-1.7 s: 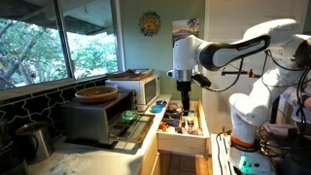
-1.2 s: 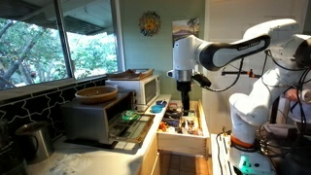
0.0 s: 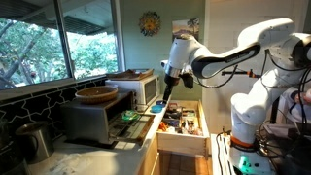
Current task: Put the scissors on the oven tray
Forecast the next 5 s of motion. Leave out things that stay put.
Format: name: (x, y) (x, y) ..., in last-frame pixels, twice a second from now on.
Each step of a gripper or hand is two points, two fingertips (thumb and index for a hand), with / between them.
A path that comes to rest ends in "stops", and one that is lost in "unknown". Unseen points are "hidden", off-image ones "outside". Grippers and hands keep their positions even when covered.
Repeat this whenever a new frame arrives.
human hand on the left: (299, 96)/(297, 100) (298, 93)/(299, 97) (306, 92)/(309, 95) (301, 89)/(304, 93) (299, 89)/(302, 93) (308, 100)/(309, 104) (306, 103)/(309, 107) (306, 105)/(309, 109) (307, 105)/(309, 109) (307, 100)/(309, 104) (307, 102)/(309, 105)
gripper: (167, 93)/(164, 103) (154, 81)/(147, 88) (151, 79)/(142, 85) (135, 73)/(124, 75) (129, 75)/(118, 76) (120, 80)/(110, 82) (108, 84)/(100, 88) (108, 86)/(101, 90) (106, 91)/(100, 96) (100, 94)/(96, 97) (99, 93)/(94, 96)

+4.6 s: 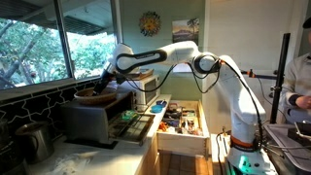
red-handled scissors: hidden hidden hidden hidden (89, 90) (91, 76) (109, 65) (132, 71) (146, 82) (145, 89) (138, 98)
human hand on the left: (307, 99)/(309, 103) (307, 103)/(309, 106) (307, 104)/(309, 108) (307, 100)/(309, 104) (307, 88)/(309, 91) (302, 72)/(304, 75) (293, 72)/(292, 76) (291, 78)/(288, 82) (292, 85)/(289, 89) (292, 95)/(290, 99) (296, 93)/(296, 98)
gripper: (99, 93)/(94, 96) (101, 93)/(96, 96) (105, 95)/(100, 98) (102, 98)/(100, 99) (97, 93)/(95, 94) (96, 78)/(94, 78) (117, 64)/(114, 65) (137, 74)/(135, 74) (151, 83)/(149, 84) (149, 92)/(147, 92) (140, 101)/(138, 101)

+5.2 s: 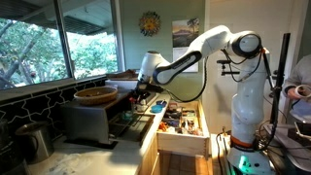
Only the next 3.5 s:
red-handled scissors: (136, 101) (136, 103) (132, 104) (127, 104) (131, 102) (131, 104) (131, 106) (131, 109)
human hand on the left: (297, 91)/(298, 96) (297, 100)/(299, 105) (306, 98)/(309, 102) (299, 95)/(302, 100) (297, 97)/(300, 101) (293, 97)/(296, 101) (297, 90)/(301, 94) (301, 84)/(305, 88)
gripper: (139, 103)/(136, 103) (139, 104)/(137, 105) (136, 106)/(134, 107) (130, 108)/(128, 108) (135, 102)/(133, 102) (135, 105)/(133, 106) (135, 105)/(133, 105) (136, 103)/(131, 105)

